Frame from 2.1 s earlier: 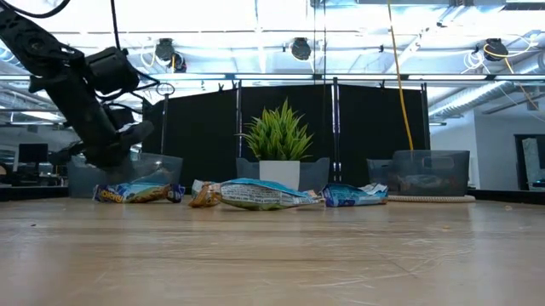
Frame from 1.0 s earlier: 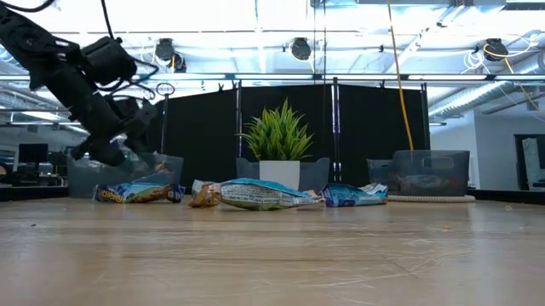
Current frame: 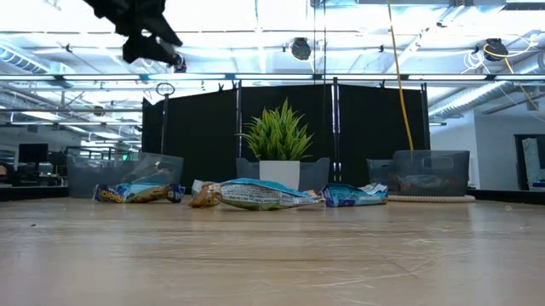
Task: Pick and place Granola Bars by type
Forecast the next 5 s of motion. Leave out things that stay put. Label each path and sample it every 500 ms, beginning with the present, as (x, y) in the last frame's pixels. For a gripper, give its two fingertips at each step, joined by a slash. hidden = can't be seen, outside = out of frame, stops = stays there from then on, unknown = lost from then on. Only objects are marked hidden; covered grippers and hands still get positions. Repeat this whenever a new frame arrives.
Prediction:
large teal granola bar: (262, 195) (262, 195) (262, 195) (262, 195) (262, 195) (262, 195) (262, 195) (262, 195) (260, 195) (257, 195) (263, 176)
robot's left gripper: (178, 63)/(182, 45) (192, 42)/(189, 16) (203, 20)/outside (223, 16)/outside (250, 49)/(251, 30) (253, 56)/(256, 38) (253, 105)/(257, 95) (257, 155)/(262, 150) (251, 182)/(254, 182) (253, 194)/(255, 195) (257, 189)/(257, 189)
robot's right gripper: outside outside outside outside outside outside/(347, 5) (396, 51)/(380, 73) (411, 74)/(393, 94) (424, 89)/(405, 109) stops

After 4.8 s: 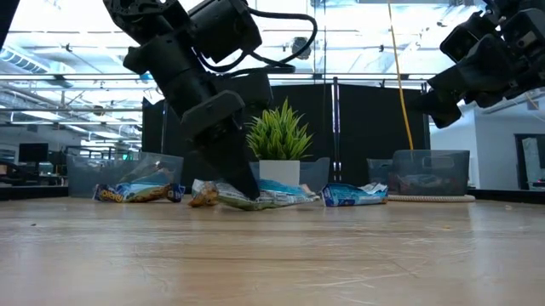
large teal granola bar: (260, 195) (267, 148) (239, 77) (194, 37) (141, 41) (124, 86) (118, 134) (114, 168) (114, 173) (114, 176) (115, 178)
robot's left gripper: (256, 193)/(256, 193) (267, 149)/(267, 149) (245, 69)/(245, 69) (196, 37)/(196, 37) (143, 45)/(143, 45) (128, 90)/(128, 90) (126, 141)/(126, 141) (119, 172)/(119, 172) (121, 180)/(124, 180) (118, 176)/(134, 176) (147, 138)/(165, 126)

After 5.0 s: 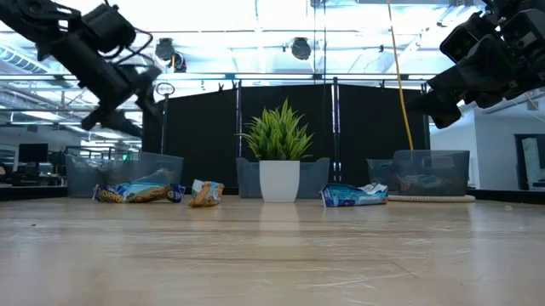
orange and teal granola bar: (206, 194) (206, 194) (206, 194) (206, 194) (206, 194) (206, 194) (206, 194) (206, 194) (201, 194) (185, 181) (172, 111)
robot's left gripper: (147, 138)/(165, 126) (171, 116)/(186, 94) (179, 73)/(196, 56) (207, 57)/(226, 44) (194, 86)/(219, 78) (186, 131)/(214, 130) (181, 175)/(211, 177) (185, 199)/(216, 202) (189, 204)/(202, 205) (175, 185)/(181, 186) (167, 109)/(172, 108)

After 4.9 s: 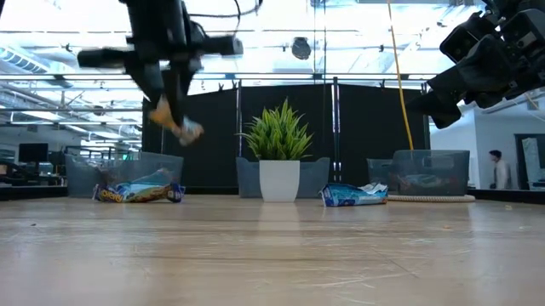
orange and teal granola bar: (175, 122) (163, 64) (136, 45) (130, 60) (124, 90) (116, 123) (109, 155) (104, 164) (98, 172) (94, 179) (95, 181)
robot's left gripper: (167, 125)/(172, 125) (159, 62)/(163, 60) (127, 42)/(130, 40) (123, 60)/(125, 59) (118, 87)/(120, 86) (113, 136)/(114, 136) (105, 162)/(106, 162) (105, 163)/(107, 163) (93, 177)/(95, 177) (90, 185)/(95, 185) (85, 185)/(108, 184)

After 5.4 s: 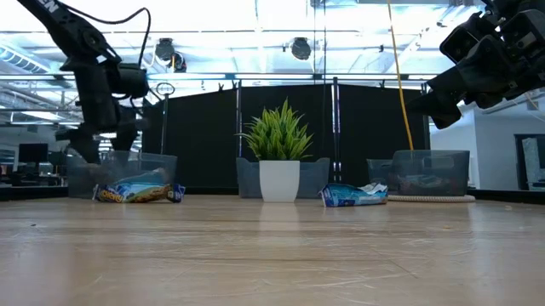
blue Chewy granola bar: (139, 193) (139, 193) (139, 193) (139, 193) (139, 193) (139, 193) (139, 193) (139, 192) (144, 175) (162, 135) (189, 87)
robot's left gripper: (100, 174)/(125, 171) (116, 155)/(137, 150) (143, 126)/(156, 117) (188, 118)/(184, 111) (179, 150)/(167, 144) (173, 182)/(158, 179) (164, 201)/(148, 201) (159, 202)/(154, 202) (161, 184)/(160, 184) (180, 138)/(180, 138) (210, 93)/(211, 93)

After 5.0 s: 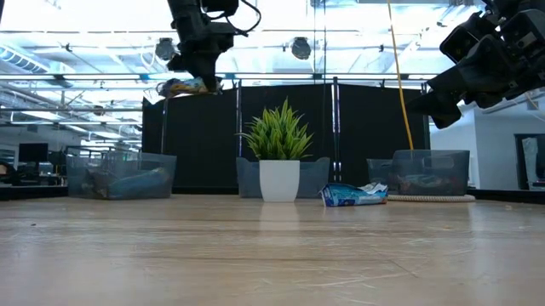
blue Chewy granola bar: (189, 87) (215, 98) (240, 110) (256, 126) (258, 148) (259, 166) (260, 176) (263, 183) (264, 186) stops
robot's left gripper: (210, 93)/(211, 93) (221, 92)/(222, 92) (243, 114)/(245, 113) (259, 135)/(261, 134) (260, 153)/(262, 153) (261, 166)/(262, 166) (255, 174)/(262, 174) (250, 171)/(267, 170) (249, 115)/(267, 113) (229, 43)/(237, 36) outside

